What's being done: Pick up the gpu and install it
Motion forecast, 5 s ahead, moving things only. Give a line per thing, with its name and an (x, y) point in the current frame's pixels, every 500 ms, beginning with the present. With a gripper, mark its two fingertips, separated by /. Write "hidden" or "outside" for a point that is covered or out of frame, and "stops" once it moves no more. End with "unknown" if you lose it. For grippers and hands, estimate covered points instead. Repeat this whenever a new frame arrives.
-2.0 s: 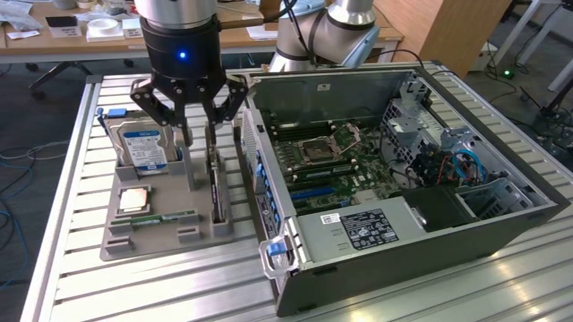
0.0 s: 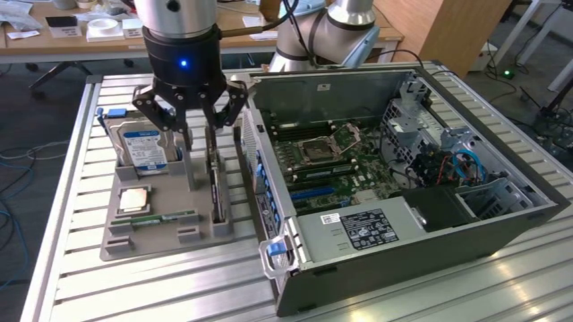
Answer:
gripper: (212, 145)/(190, 147) (213, 148)/(190, 149) (213, 149)/(190, 151) (213, 151)/(191, 153) (213, 153)/(191, 155) (213, 155)/(191, 157) (214, 158)/(192, 160) (214, 162)/(193, 164) (214, 163)/(193, 166) stops

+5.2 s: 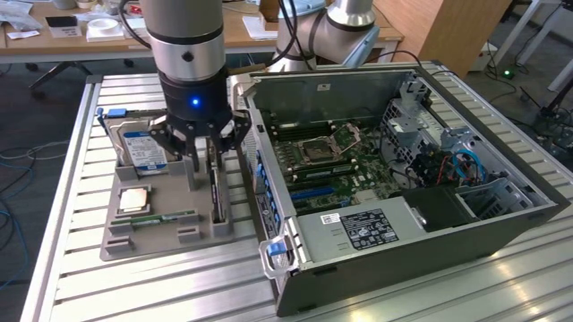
gripper: (218, 166)/(197, 168) (219, 169)/(198, 172) (219, 172)/(199, 174) (219, 173)/(199, 176) (220, 174)/(199, 176) (222, 175)/(201, 177) (223, 177)/(203, 179) (224, 180)/(204, 182) stops

